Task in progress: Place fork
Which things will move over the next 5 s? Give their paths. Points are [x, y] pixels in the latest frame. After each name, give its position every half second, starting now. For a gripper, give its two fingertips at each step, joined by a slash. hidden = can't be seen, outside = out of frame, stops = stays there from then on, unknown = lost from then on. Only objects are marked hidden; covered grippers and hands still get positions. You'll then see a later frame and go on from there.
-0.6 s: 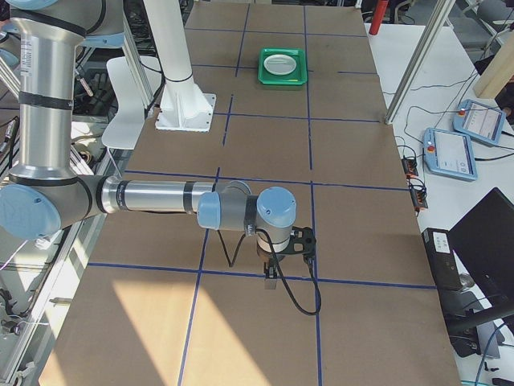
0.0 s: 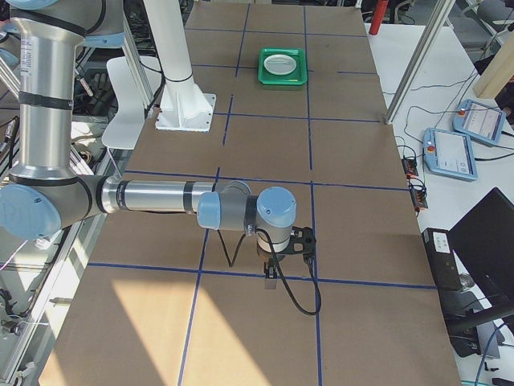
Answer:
right gripper: outside outside [292, 10]/[292, 8] [290, 32]/[290, 29] [287, 51]/[287, 48] [284, 56]/[284, 53] [280, 61]/[280, 58] [277, 65]/[277, 63] [278, 63]/[278, 61] [278, 59]/[278, 57] [278, 55]/[278, 53]

